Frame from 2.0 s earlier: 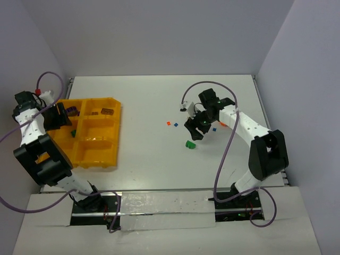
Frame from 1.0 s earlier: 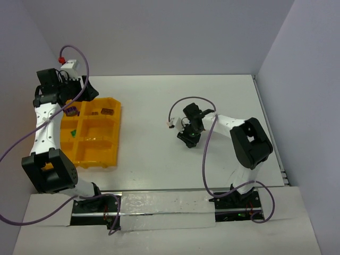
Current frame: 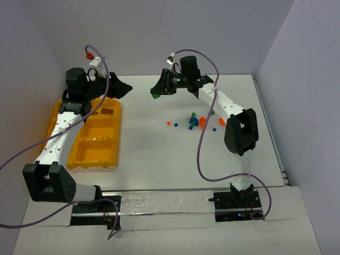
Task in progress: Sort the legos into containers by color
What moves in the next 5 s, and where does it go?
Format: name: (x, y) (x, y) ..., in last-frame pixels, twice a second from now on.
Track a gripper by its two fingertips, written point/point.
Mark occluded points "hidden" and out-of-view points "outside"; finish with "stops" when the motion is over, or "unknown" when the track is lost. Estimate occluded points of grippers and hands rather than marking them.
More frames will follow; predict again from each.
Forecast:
green lego brick: (156, 95) (160, 87) (160, 83) hidden hidden (129, 88) (73, 110) hidden (67, 135) (61, 135) (59, 135)
robot's left gripper: (123, 84)/(131, 86) (137, 81)/(146, 82) (148, 82)/(158, 83) (153, 82)/(162, 83) (156, 81)/(161, 81) (126, 90)/(131, 90) (70, 111)/(76, 110) (59, 126)/(66, 125) (58, 129)/(65, 127) (60, 120)/(73, 119) (79, 94)/(92, 96)
robot's right gripper: (151, 92)/(154, 93) (158, 83)/(161, 87) (157, 79)/(158, 83) (155, 77)/(156, 81) (155, 77)/(157, 82) (175, 67)/(182, 80) (203, 79)/(218, 79) (217, 106)/(232, 102) (224, 112)/(240, 107) (232, 120)/(245, 115) (233, 127)/(243, 122)

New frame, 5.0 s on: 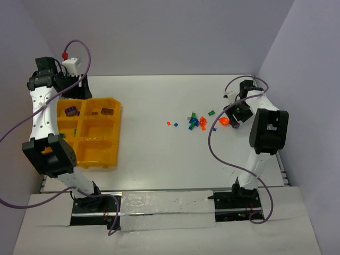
purple lego piece: (234, 123) (235, 123) (231, 111) (182, 91) (156, 81) hidden hidden hidden hidden (71, 97) (72, 105)
robot's left gripper: (79, 94)/(92, 96) (90, 88)/(102, 90) (96, 78)/(108, 79) (127, 73)/(135, 73) (147, 78)/(155, 78) (154, 77)/(160, 77) (156, 81)/(160, 81) (150, 80)/(153, 79) (75, 81)/(80, 79) (67, 92)/(73, 91) (68, 102)/(74, 100)
robot's right gripper: (233, 127)/(243, 122) (235, 127)/(238, 125) (233, 114)/(236, 112) (170, 90)/(172, 86) (157, 88)/(159, 84) (155, 89)/(158, 85) (155, 88)/(158, 84) (151, 93)/(162, 80) (174, 97)/(187, 87) (190, 100)/(204, 92) (191, 101)/(204, 94)

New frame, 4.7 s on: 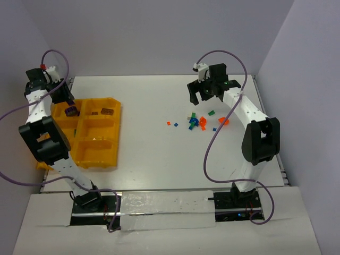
purple lego piece: (70, 102) (73, 107) (76, 111) (78, 111) (78, 111) (78, 111) (78, 111) (78, 111) (78, 111) (78, 111) hidden
white lego brick: (190, 117) (190, 117) (190, 117) (190, 117) (190, 117) hidden (189, 118) (187, 118) (183, 114) (160, 95) (145, 95)
robot's left gripper: (68, 99)/(74, 97) (69, 107)/(75, 105) (66, 109)/(77, 106) (67, 108)/(80, 105) (69, 104)/(82, 101) (69, 102)/(83, 99) (70, 101)/(83, 98) (71, 100)/(84, 97) (78, 87)/(89, 82) (117, 91)/(125, 88) (135, 95)/(142, 92)
robot's right gripper: (191, 101)/(204, 93) (191, 102)/(204, 94) (194, 106)/(205, 100) (188, 111)/(198, 105) (185, 114)/(196, 107) (189, 120)/(198, 112) (190, 121)/(196, 114) (190, 120)/(193, 115) (186, 116)/(188, 112) (160, 98)/(164, 93) (145, 101)/(148, 95)

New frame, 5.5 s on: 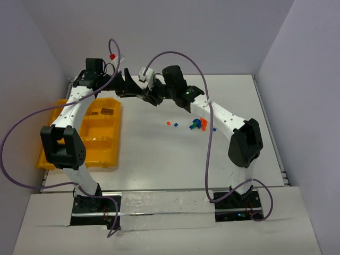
white lego brick: (140, 96) (135, 95) (109, 95) (70, 119) (59, 136) (57, 149) (56, 150) hidden (65, 155) (65, 157) hidden
green lego piece: hidden hidden hidden hidden hidden (161, 98) (163, 101) (163, 96) (159, 94) (154, 98) (141, 96)
robot's left gripper: (139, 94)/(144, 92) (140, 94)/(143, 93) (109, 88)/(112, 87) (62, 121)/(67, 120) (55, 148)/(61, 148) (52, 153)/(58, 152) (52, 155)/(58, 154) (50, 152)/(57, 151) (51, 149)/(64, 147) (69, 101)/(81, 100) (113, 91)/(121, 90)
robot's right gripper: (143, 99)/(146, 93) (143, 99)/(146, 92) (152, 106)/(155, 100) (165, 102)/(169, 97) (164, 101)/(168, 96) (161, 99)/(165, 95) (164, 104)/(168, 99) (164, 98)/(168, 94) (158, 97)/(161, 92) (155, 101)/(157, 96) (136, 103)/(138, 96)

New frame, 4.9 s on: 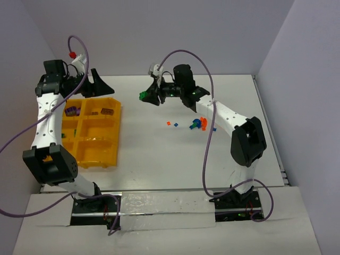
green lego piece: (143, 96) (132, 99) (132, 97) (116, 101) (68, 114) (64, 126) (66, 137) hidden hidden hidden hidden
robot's left gripper: (105, 92)/(114, 90) (126, 93)/(134, 93) (132, 95)/(136, 95) (117, 93)/(120, 92) (66, 115)/(71, 113) (62, 126)/(68, 125) (55, 122)/(72, 118) (89, 72)/(107, 75) (123, 82)/(137, 87) (121, 85)/(135, 89) (120, 86)/(134, 90)
robot's right gripper: (142, 100)/(144, 94) (131, 102)/(133, 95) (132, 100)/(134, 93) (132, 102)/(139, 85) (159, 105)/(169, 93) (166, 106)/(177, 95) (174, 103)/(186, 94) (203, 98)/(218, 92) (207, 115)/(216, 109) (201, 119)/(209, 116) (202, 121)/(206, 120)

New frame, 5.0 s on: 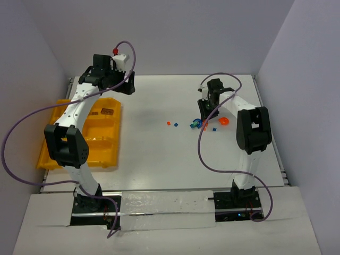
curved orange lego piece: (205, 123) (207, 121) (207, 112) (172, 96) (159, 98) (154, 99) (155, 99) (158, 98) (169, 106) (164, 110) (160, 113)
small orange lego brick: hidden (203, 118) (203, 109) (167, 94) (153, 97) (149, 100) (150, 101) (166, 130) stops
robot's left gripper: (120, 86)/(134, 90) (120, 91)/(135, 95) (125, 90)/(138, 95) (140, 89)/(145, 92) (143, 93)/(146, 95) (145, 95)/(149, 96) (148, 98)/(150, 98) (147, 100)/(147, 100) (135, 109)/(140, 111) (139, 95)/(141, 106) (148, 102)/(148, 109)
robot's right gripper: (202, 121)/(206, 120) (205, 120)/(205, 120) (206, 111)/(206, 111) (172, 96)/(172, 96) (159, 99)/(159, 99) (154, 101)/(154, 101) (154, 100)/(154, 100) (157, 99)/(157, 99) (169, 107)/(169, 107) (162, 112)/(162, 112) (158, 117)/(158, 117)

